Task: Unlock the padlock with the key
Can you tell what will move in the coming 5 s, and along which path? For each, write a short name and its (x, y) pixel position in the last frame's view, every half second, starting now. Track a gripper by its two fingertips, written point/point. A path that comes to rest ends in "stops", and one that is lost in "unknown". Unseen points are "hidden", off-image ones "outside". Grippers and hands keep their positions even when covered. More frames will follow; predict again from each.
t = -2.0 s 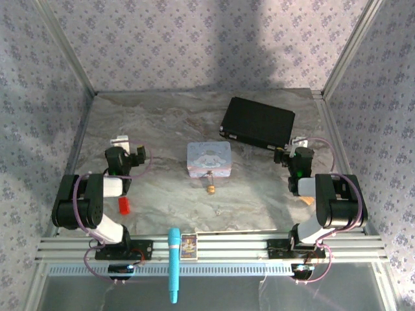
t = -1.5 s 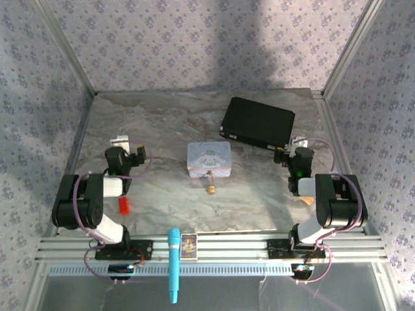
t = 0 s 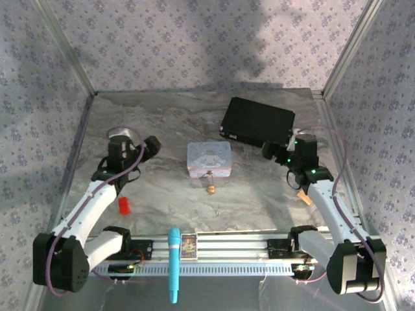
small silver key: (218, 213) (218, 213) hidden hidden hidden hidden hidden hidden hidden (199, 188) (192, 189)
robot's left gripper: (138, 153)/(155, 141) (173, 176)/(190, 169) (171, 183)/(188, 175) (171, 183)/(188, 176) (170, 183)/(187, 175) (171, 184)/(188, 176) (176, 186)/(192, 178) (187, 186)/(198, 180) (199, 190)/(207, 176) (206, 190)/(207, 174) (204, 187)/(204, 174)
robot's right gripper: (267, 147)/(287, 153) (225, 184)/(242, 184) (212, 200)/(226, 199) (212, 208)/(224, 207) (215, 211)/(225, 210) (220, 212)/(226, 212) (224, 214)/(225, 214) (225, 211)/(225, 211) (221, 194)/(221, 194) (203, 180)/(203, 180) (199, 182)/(200, 181)

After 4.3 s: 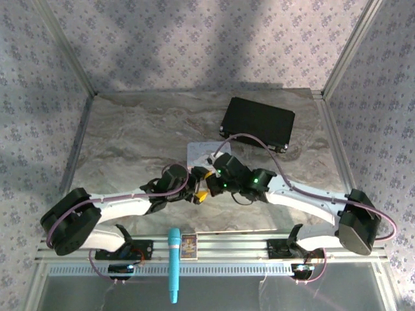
small silver key: (204, 188) (193, 188) (192, 188) (191, 183) (186, 182) (186, 170) (188, 165) (190, 164) stops
robot's left gripper: (206, 192)/(210, 175) (204, 187)/(204, 174) (204, 184)/(204, 173) (201, 182)/(199, 170) (194, 173)/(194, 172) (188, 167)/(188, 166) (190, 148)/(190, 148) (197, 149)/(197, 149) (198, 148)/(198, 148) (198, 148)/(199, 147) (188, 147)/(191, 145)
robot's right gripper: (208, 181)/(209, 181) (200, 181)/(200, 181) (198, 182)/(199, 182) (196, 173)/(196, 173) (193, 175)/(193, 175) (197, 170)/(208, 168) (196, 164)/(200, 162) (193, 165)/(195, 163) (193, 163)/(193, 162) (195, 162)/(195, 162) (197, 165)/(198, 164)

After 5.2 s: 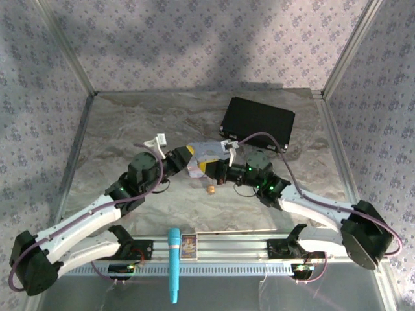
small silver key: (191, 164) (198, 166) hidden hidden hidden (187, 165) (193, 160) (196, 160) (196, 159) (196, 159) (199, 160)
robot's left gripper: (188, 152)/(192, 149) (193, 166)/(196, 160) (193, 171)/(195, 165) (188, 172)/(189, 170) (187, 173)/(187, 173) (182, 158)/(183, 158) (189, 151)/(189, 151) (194, 150)/(194, 150) stops
robot's right gripper: (200, 166)/(200, 166) (202, 171)/(202, 171) (196, 175)/(197, 175) (194, 176)/(194, 176) (189, 179)/(201, 169) (217, 154)/(238, 153) (211, 158)/(224, 159) (198, 158)/(200, 156) (199, 157)/(201, 155) (196, 158)/(197, 157) (198, 159)/(198, 158)

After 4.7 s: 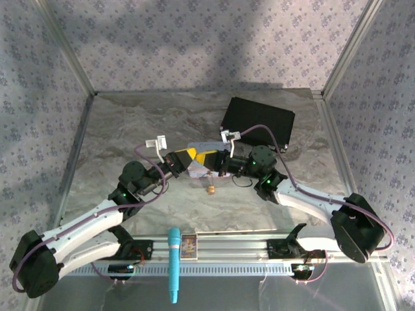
light blue tin box: (209, 159) (209, 159) (209, 159) (209, 159) (209, 159) (208, 160) (207, 160) (206, 158) (205, 156) (203, 155) (200, 153)
brass padlock: (211, 186) (211, 186) (211, 186) (211, 186) (211, 186) (210, 186) (210, 185) (211, 181) (211, 179) (209, 177) (206, 173)
small silver key: (196, 159) (201, 161) (210, 167) (220, 174) (230, 181) (228, 183) (225, 186) (221, 183) (218, 181) (217, 179) (213, 177)
robot's left gripper: (195, 150)/(195, 150) (185, 153)/(194, 151) (178, 165)/(197, 159) (195, 185)/(208, 182) (205, 182)/(214, 181) (209, 182)/(213, 181) (209, 181)/(210, 181) (211, 178)/(212, 177) (211, 173)/(212, 172) (210, 173)/(211, 172) (203, 169)/(204, 168)
robot's right gripper: (197, 157)/(197, 157) (201, 159)/(201, 158) (219, 167)/(219, 167) (230, 176)/(230, 176) (233, 179)/(233, 179) (235, 181)/(235, 181) (229, 189)/(229, 189) (222, 186)/(222, 186) (221, 183)/(221, 183) (220, 182)/(220, 182) (215, 175)/(215, 175)

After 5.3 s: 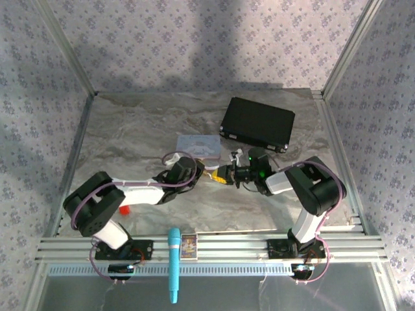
robot's left gripper: (201, 166)/(202, 165) (200, 165)/(201, 164) (199, 165)/(200, 164) (199, 163)/(199, 162) (201, 162)/(202, 161) (202, 162)/(202, 161) (203, 162)/(203, 161) (204, 161)/(204, 160) (205, 162)/(205, 161) (212, 165)/(212, 164) (203, 168)/(204, 167)
robot's right gripper: (212, 176)/(212, 176) (211, 175)/(211, 175) (210, 174)/(210, 174) (209, 172)/(209, 172) (212, 171)/(212, 171) (211, 170)/(211, 170) (212, 170)/(212, 170) (212, 168)/(212, 168) (214, 167)/(214, 167) (215, 167)/(215, 167) (223, 173)/(223, 174)

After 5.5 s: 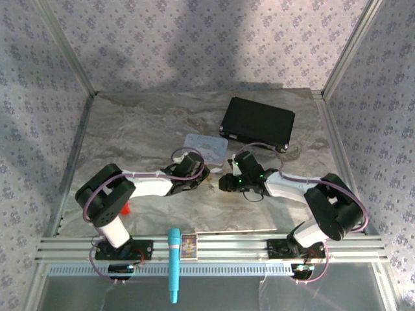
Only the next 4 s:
brass padlock: (207, 176) (199, 181) (196, 181) (196, 180) stops
small silver key: (211, 188) (211, 188) hidden hidden hidden (210, 189) (210, 190) hidden (211, 199)
robot's left gripper: (205, 173)/(206, 171) (192, 181)/(198, 174) (184, 179)/(193, 170) (180, 180)/(190, 171) (180, 179)/(190, 170) (180, 180)/(189, 172) stops
robot's right gripper: (220, 185)/(225, 186) (212, 189)/(217, 188) (207, 194)/(212, 193) (206, 182)/(211, 181) (213, 171)/(218, 170) (206, 180)/(210, 178) (207, 185)/(211, 183) (210, 192)/(214, 190) (212, 190)/(216, 189)

